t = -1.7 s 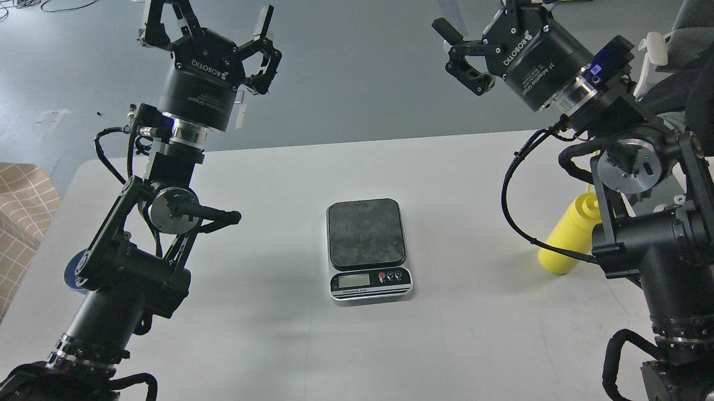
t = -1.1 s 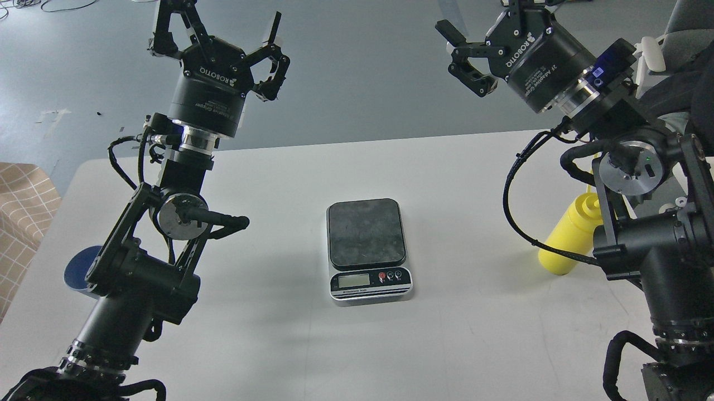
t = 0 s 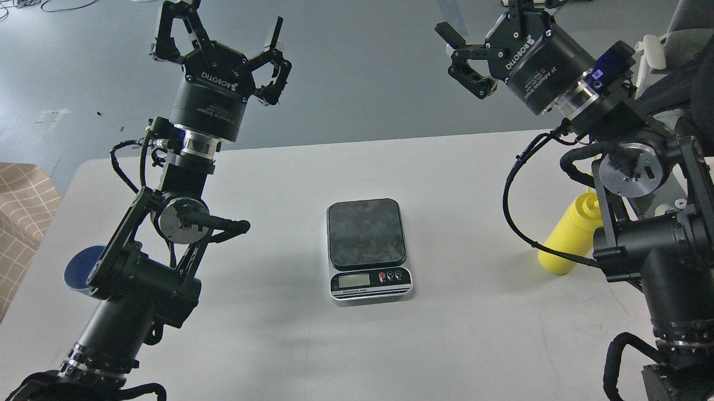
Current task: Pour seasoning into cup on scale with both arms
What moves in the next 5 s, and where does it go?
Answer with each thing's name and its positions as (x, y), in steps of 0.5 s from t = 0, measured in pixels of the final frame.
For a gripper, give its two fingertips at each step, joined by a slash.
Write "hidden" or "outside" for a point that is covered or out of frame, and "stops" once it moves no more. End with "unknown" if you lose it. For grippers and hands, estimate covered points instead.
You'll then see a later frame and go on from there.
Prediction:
robot's left gripper: outside/(277, 18) outside/(270, 21) outside/(268, 23) outside/(268, 23) outside/(272, 34) (215, 4)/(279, 43) (217, 5)/(281, 44) (217, 3)/(282, 42) (217, 3)/(282, 42) (212, 1)/(277, 41) outside/(255, 21)
robot's right gripper: outside/(442, 23) outside/(440, 28) outside/(438, 30) outside/(439, 32) outside/(441, 46) outside/(442, 55) outside/(443, 58) outside/(443, 61) outside/(443, 61) outside/(444, 61) (483, 3)/(444, 66)

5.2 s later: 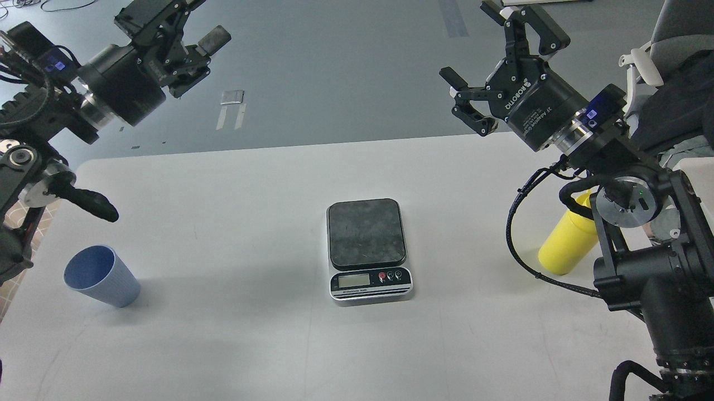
robot's left gripper: outside/(228, 32) (116, 56)/(104, 77) (40, 163)/(5, 178) (9, 212)/outside (44, 247)/outside (45, 190)/outside outside outside outside (48, 204)/(4, 208) (66, 237)/(20, 229)
robot's right gripper: (485, 6)/(446, 68) (488, 6)/(448, 67) (489, 13)/(450, 73) (490, 18)/(451, 77) (488, 23)/(450, 81) (490, 30)/(452, 87) (487, 33)/(450, 90) (490, 35)/(452, 92) (490, 43)/(453, 98) (490, 49)/(454, 104) (489, 57)/(454, 111)

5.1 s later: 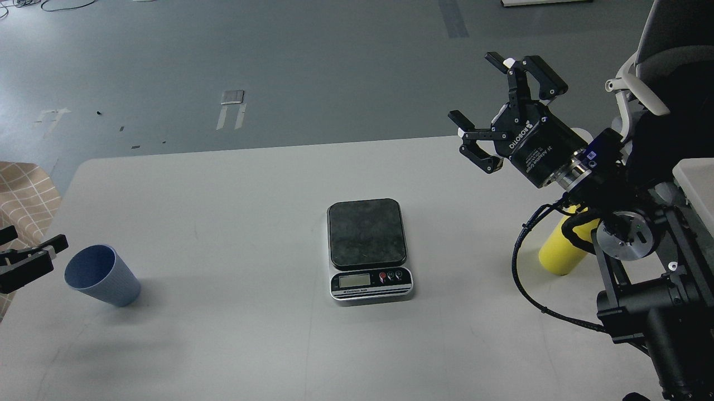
blue ribbed cup: (102, 276) (102, 276) (102, 276) (102, 276) (102, 276) (102, 277) (180, 235) (308, 211) (355, 195) (365, 197) (373, 198)
robot's left gripper: (66, 243)/(19, 233) (85, 262)/(41, 255) (94, 266)/(52, 260) (94, 267)/(63, 262) (82, 264)/(76, 263) (82, 265)/(82, 265) (139, 196)/(139, 196) (312, 182)/(312, 182) (357, 170)/(357, 170) (355, 172)/(355, 172) (364, 174)/(363, 173)

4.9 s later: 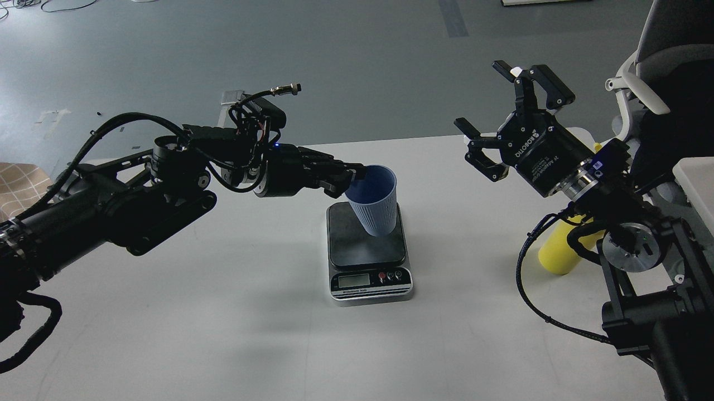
blue ribbed cup: (373, 199) (375, 193) (376, 204) (397, 209) (383, 211) stops
robot's left gripper: (363, 175)/(363, 174) (364, 170)/(363, 169) (367, 181)/(364, 179) (370, 188)/(365, 184) (360, 182)/(352, 176) (348, 122)/(321, 121) outside/(232, 36) outside/(219, 45) (202, 13)/(225, 59) (199, 11)/(223, 58) (196, 11)/(219, 58)
robot's right gripper: (496, 65)/(460, 118) (496, 65)/(460, 117) (496, 63)/(459, 116) (496, 63)/(459, 116) (496, 62)/(459, 116) (500, 50)/(461, 105) outside/(504, 44) outside/(644, 49) outside/(660, 160) (655, 216)/(590, 235) (650, 239)/(590, 251)

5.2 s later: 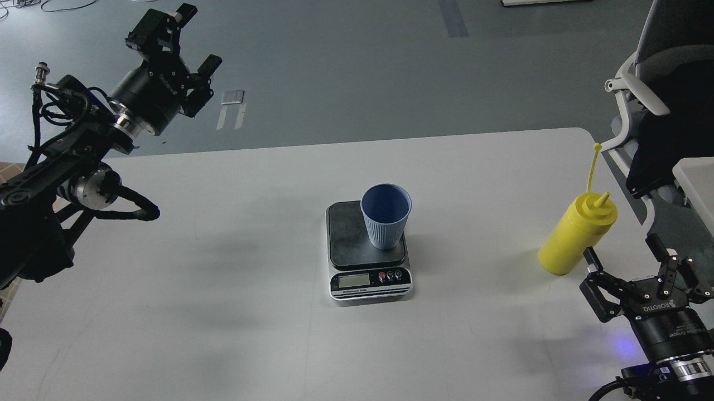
yellow squeeze bottle: (578, 233) (578, 229) (578, 225) (578, 224) (580, 222) (576, 184) (552, 107) (510, 112) (445, 119) (452, 106) (462, 92)
robot's left gripper: (193, 9)/(217, 57) (192, 11)/(216, 58) (195, 15)/(219, 61) (194, 27)/(217, 72) (194, 27)/(217, 72) (188, 20)/(212, 66) (183, 13)/(210, 60) (173, 9)/(202, 56) (160, 6)/(190, 54) (145, 1)/(179, 50) outside/(180, 48)
robot's right gripper: (646, 237)/(588, 248) (627, 229)/(573, 239) (613, 224)/(562, 235) (599, 213)/(551, 226) (569, 216)/(569, 216) (567, 189)/(567, 189) (544, 94)/(544, 94) (503, 103)/(503, 103) (428, 120)/(428, 120) (413, 117)/(413, 117) (418, 112)/(418, 112)

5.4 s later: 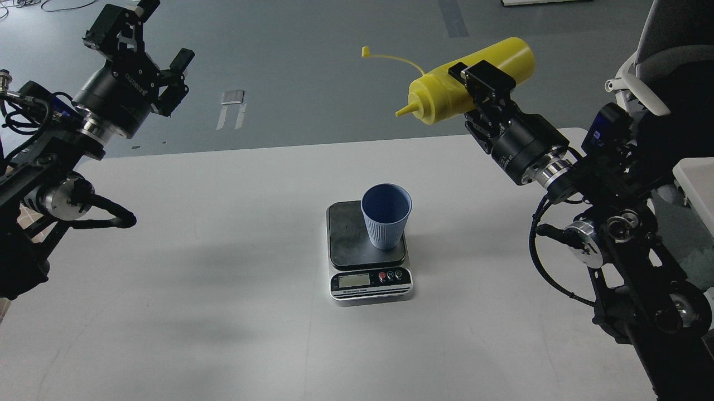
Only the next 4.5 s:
yellow squeeze bottle: (470, 81) (518, 101) (556, 139) (565, 156) (573, 182) (579, 207) (582, 219) stops
robot's left gripper: (156, 1)/(189, 50) (157, 6)/(190, 54) (158, 29)/(186, 75) (152, 29)/(182, 75) (141, 25)/(171, 72) (133, 18)/(164, 66) (124, 12)/(157, 61) (127, 10)/(160, 60) (124, 3)/(159, 53) outside/(152, 10)
robot's right gripper: (458, 73)/(458, 73) (513, 60)/(513, 60) (553, 134)/(553, 134) (557, 143)/(557, 143) (565, 179)/(565, 179) (574, 197)/(565, 199) (602, 211)/(551, 224) (616, 228)/(563, 239) (702, 202)/(636, 218) outside/(700, 130)

